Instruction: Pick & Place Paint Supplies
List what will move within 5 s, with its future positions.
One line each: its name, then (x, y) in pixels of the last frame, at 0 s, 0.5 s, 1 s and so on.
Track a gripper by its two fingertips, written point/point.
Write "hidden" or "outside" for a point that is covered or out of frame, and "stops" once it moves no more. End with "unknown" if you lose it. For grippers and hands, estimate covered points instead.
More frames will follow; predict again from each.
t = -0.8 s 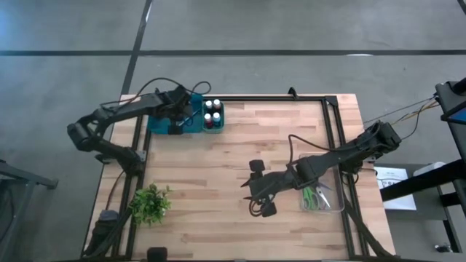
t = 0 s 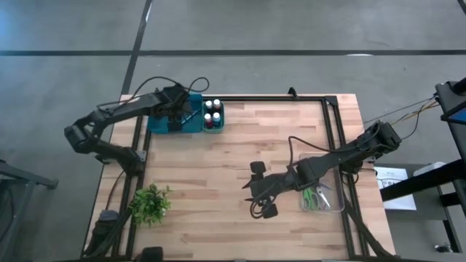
robot's left gripper: (178, 105)/(178, 113) (190, 121)/(188, 130) (191, 155)/(190, 164) (188, 161)/(186, 170) stops
robot's right gripper: (245, 200)/(243, 189) (246, 203)/(244, 193) (247, 205)/(244, 195) (248, 210)/(244, 200) (248, 213)/(245, 203) (247, 214)/(243, 203) (256, 208)/(251, 198) (294, 193)/(289, 183) (306, 186)/(301, 177) (312, 195)/(306, 186) (305, 186)/(301, 177)

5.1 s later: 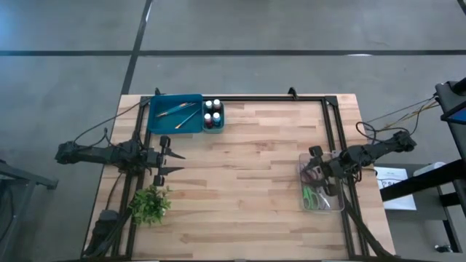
robot's right gripper: (304, 184)/(300, 174) (298, 171)/(296, 161) stops

